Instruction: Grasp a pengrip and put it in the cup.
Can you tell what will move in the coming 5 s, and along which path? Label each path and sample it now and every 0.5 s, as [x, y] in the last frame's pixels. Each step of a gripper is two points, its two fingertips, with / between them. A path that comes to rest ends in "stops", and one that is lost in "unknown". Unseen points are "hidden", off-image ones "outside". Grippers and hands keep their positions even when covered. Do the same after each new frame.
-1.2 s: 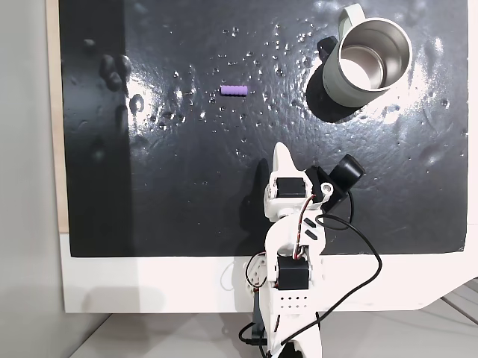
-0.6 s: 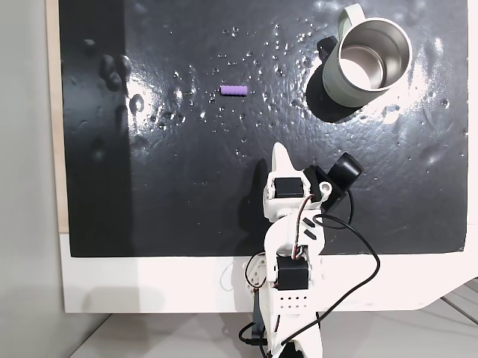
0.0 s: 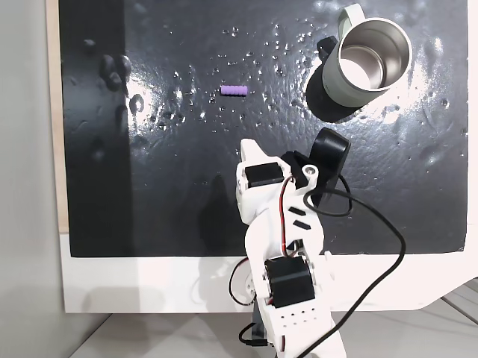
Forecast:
purple pen grip: [234, 90] [234, 90] hidden hidden hidden hidden hidden hidden hidden hidden [362, 47]
gripper: [248, 141]/[248, 141] [238, 123]/[242, 84] [234, 110]/[241, 72] [231, 99]/[238, 66] [232, 102]/[239, 73] [232, 103]/[233, 100] [230, 88]/[230, 87] [279, 78]/[280, 76] [360, 65]/[361, 64] [373, 54]/[378, 45] [371, 59]/outside

